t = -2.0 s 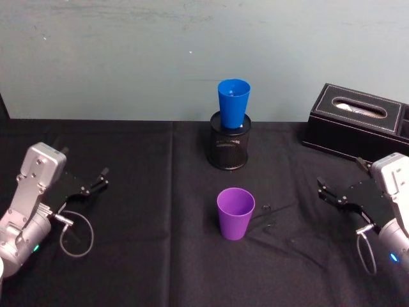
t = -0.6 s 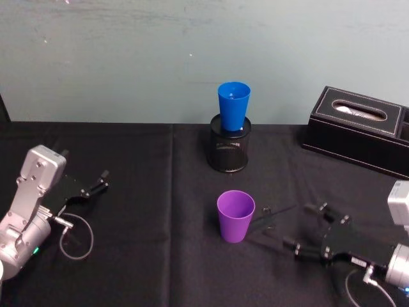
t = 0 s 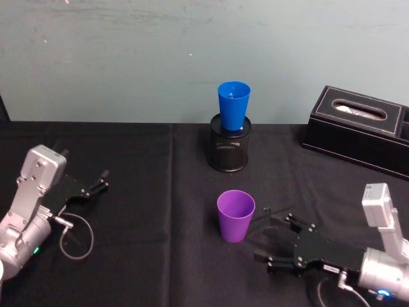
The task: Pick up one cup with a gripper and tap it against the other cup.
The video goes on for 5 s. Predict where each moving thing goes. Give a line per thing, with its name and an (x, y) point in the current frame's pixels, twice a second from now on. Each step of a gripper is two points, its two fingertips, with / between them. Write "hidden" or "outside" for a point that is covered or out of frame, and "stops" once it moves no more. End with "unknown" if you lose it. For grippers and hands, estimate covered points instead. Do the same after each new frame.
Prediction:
purple plastic cup: (235, 214) (235, 214) (234, 212) (235, 212) (235, 212) (235, 212) (235, 212) (235, 212) (236, 205) (241, 189) (240, 179)
robot's right gripper: (256, 255)/(271, 221) (238, 239)/(255, 206) (229, 227)/(249, 197) (224, 223)/(244, 194) (224, 222)/(242, 195) (225, 219)/(240, 198) (225, 219)/(240, 198) (225, 219)/(240, 198) (227, 212)/(242, 190) (234, 192)/(247, 170) (231, 182)/(245, 159)

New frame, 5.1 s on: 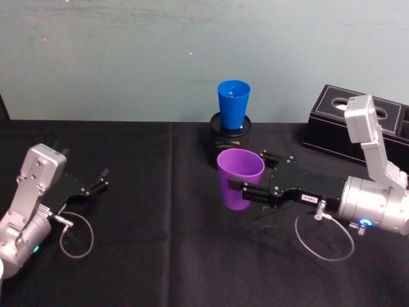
purple plastic cup: (240, 178) (240, 178) (240, 178) (240, 178) (240, 178) (240, 178) (240, 178) (240, 178) (238, 169) (234, 148) (235, 132)
robot's right gripper: (231, 183)/(244, 160) (230, 183)/(244, 160) (231, 183)/(244, 160) (231, 183)/(244, 160) (231, 183)/(244, 160) (231, 183)/(244, 160) (231, 183)/(244, 160) (231, 183)/(244, 160) (229, 174)/(244, 152) (223, 149)/(241, 132) (223, 132)/(243, 118)

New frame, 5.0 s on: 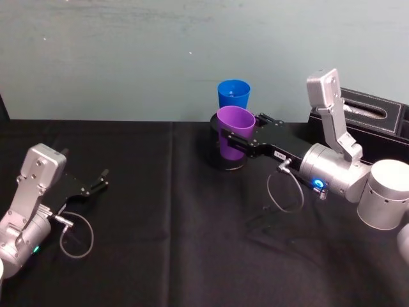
purple plastic cup: (235, 132) (235, 124) (235, 117) (235, 111) (235, 108) (235, 108) (235, 108) (235, 108) (235, 108) (236, 117) (239, 131)
robot's right gripper: (223, 132)/(243, 118) (223, 123)/(243, 110) (223, 115)/(243, 103) (223, 109)/(243, 98) (222, 106)/(242, 96) (222, 107)/(242, 96) (222, 107)/(243, 96) (222, 107)/(243, 96) (222, 107)/(243, 96) (225, 115)/(244, 103) (227, 130)/(246, 115)

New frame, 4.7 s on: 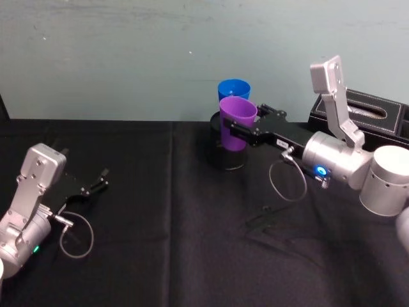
purple plastic cup: (236, 122) (241, 137) (245, 153) (248, 169) (248, 167) (249, 166) (249, 166) (244, 170) (241, 188) (240, 199) (238, 207)
robot's right gripper: (226, 122)/(245, 110) (229, 134)/(248, 118) (235, 156)/(253, 138) (237, 172)/(255, 152) (238, 170)/(255, 151) (238, 169)/(255, 150) (238, 169)/(255, 150) (234, 171)/(251, 152) (231, 194)/(248, 173) (230, 204)/(245, 184) (229, 212)/(244, 191)

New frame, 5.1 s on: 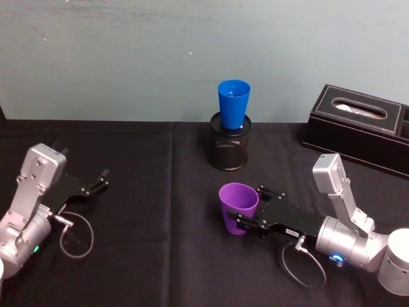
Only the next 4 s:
robot's right gripper: (229, 213)/(244, 192) (229, 213)/(244, 193) (229, 213)/(244, 193) (229, 213)/(244, 193) (229, 213)/(244, 193) (227, 217)/(247, 190) (231, 193)/(254, 167) (271, 161)/(305, 146) (276, 167)/(310, 153)

